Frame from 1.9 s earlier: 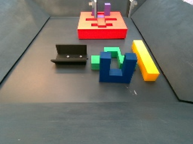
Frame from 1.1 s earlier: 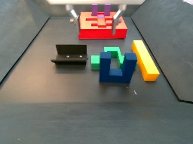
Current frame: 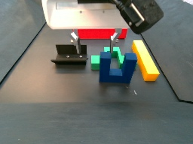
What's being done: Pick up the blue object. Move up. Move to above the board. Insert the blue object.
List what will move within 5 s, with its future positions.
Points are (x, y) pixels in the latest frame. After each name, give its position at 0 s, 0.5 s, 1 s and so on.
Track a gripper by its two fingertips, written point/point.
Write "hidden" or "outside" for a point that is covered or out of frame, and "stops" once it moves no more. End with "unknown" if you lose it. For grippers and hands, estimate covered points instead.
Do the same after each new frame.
blue U-shaped block: (117, 68) (117, 68) (113, 68) (109, 68) (108, 64) (108, 60) (112, 25) (114, 6) hidden hidden hidden
gripper: (79, 50)/(109, 51) (82, 58)/(110, 58) (89, 61)/(101, 61) (87, 61)/(100, 61) (89, 63)/(101, 63) (87, 51)/(100, 52) (86, 16)/(103, 16) outside outside outside outside

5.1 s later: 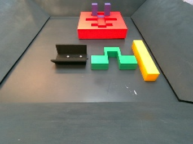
blue U-shaped block: hidden hidden hidden (99, 1) (99, 4) (99, 8) (99, 11) (101, 13) (102, 14) (103, 15) (103, 19)
gripper: outside outside outside outside outside (83, 4)/(91, 4) (87, 3)/(95, 4) (87, 7)/(95, 8) (90, 8)/(98, 8) (91, 8)/(99, 8) (90, 14)/(98, 14)

